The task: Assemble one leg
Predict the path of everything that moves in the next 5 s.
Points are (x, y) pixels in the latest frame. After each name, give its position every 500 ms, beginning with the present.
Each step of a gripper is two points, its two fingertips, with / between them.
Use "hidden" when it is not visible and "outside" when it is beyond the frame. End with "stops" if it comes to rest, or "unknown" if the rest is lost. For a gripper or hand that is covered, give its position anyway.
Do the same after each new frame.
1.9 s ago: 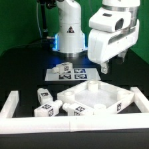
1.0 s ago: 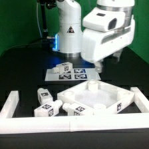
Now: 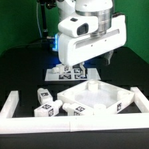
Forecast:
white square tabletop: (96, 97) (96, 97) (96, 97) (96, 97) (96, 97) (96, 97) (96, 97) (96, 97) (96, 96) (96, 96) (104, 99)
white table leg: (78, 111) (78, 111) (78, 111) (78, 111) (78, 111) (78, 111) (78, 111) (78, 110) (78, 111) (78, 111) (74, 111)
gripper: (86, 73)/(103, 66) (78, 75)/(95, 67) (70, 81)/(84, 72) (62, 89)/(76, 80) (61, 91)/(76, 81) (59, 92)/(76, 83) (63, 100)/(79, 90) (64, 104)/(80, 94) (71, 99)/(73, 98) (70, 99)/(71, 98) (73, 97)/(75, 97)

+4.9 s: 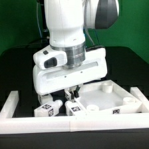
white square tabletop: (104, 99) (105, 99) (109, 101) (112, 102) stops
white table leg: (45, 97) (45, 97) (45, 97) (45, 97) (45, 97) (45, 97) (45, 97) (45, 97) (46, 97) (56, 89) (63, 83)
gripper: (73, 98)/(74, 97) (73, 97)/(74, 97) (79, 98)/(81, 97) (81, 97)/(82, 97) (72, 96)/(90, 94) (50, 88)/(73, 85) (45, 92)/(67, 87) (34, 98)/(56, 93) (39, 100)/(52, 97) (49, 91)/(58, 90) (59, 83)/(69, 82)

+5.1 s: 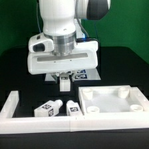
white table leg: (65, 81) (67, 77) (65, 78) (64, 79) (64, 79) (64, 79) (64, 79) (65, 79) (68, 76) (75, 74) (87, 67)
gripper: (60, 83)/(69, 82) (63, 78)/(71, 77) (60, 79)/(68, 79) (56, 79)/(70, 77) (50, 81)/(69, 79) (55, 80)/(73, 79) (56, 81)/(75, 80) (59, 79)/(74, 79) (64, 77)/(72, 77) (72, 75)/(81, 74) (80, 67)/(90, 65)

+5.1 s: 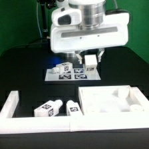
white table leg: (90, 66) (104, 67) (123, 68) (125, 72) (130, 86) (139, 91) (140, 94) (138, 96) (139, 96) stops
gripper: (84, 63)/(94, 62) (88, 64)/(99, 63) (118, 62)/(130, 61) (116, 67)/(127, 67) (126, 80)/(138, 79) (134, 85)/(145, 84) (134, 87)/(145, 86) (133, 90)/(144, 89) (122, 84)/(147, 82) (126, 85)/outside (128, 89)/outside

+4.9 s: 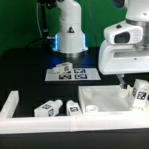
white table leg: (140, 96) (139, 96) (139, 96) (139, 97) (139, 97) (139, 97) (139, 97) (136, 97) (137, 97) (139, 97) (138, 97)
gripper: (127, 88)/outside (135, 88)/(147, 88) (134, 87)/(146, 89) (136, 87)/(144, 92) (134, 86)/(148, 93) (133, 87)/outside (123, 92)/outside (128, 92)/(139, 91) (130, 91)/(142, 93) (138, 91)/(145, 95) (134, 90)/(148, 96)

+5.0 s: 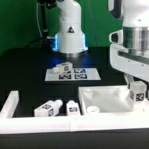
gripper: (134, 90)/(148, 96) (130, 92)/outside (128, 94)/outside (134, 93)/(146, 94) (134, 92)/(143, 95) (135, 92)/(141, 96) (126, 91)/outside (127, 92)/outside (132, 93)/outside (135, 91)/(145, 94) (138, 91)/(141, 95)

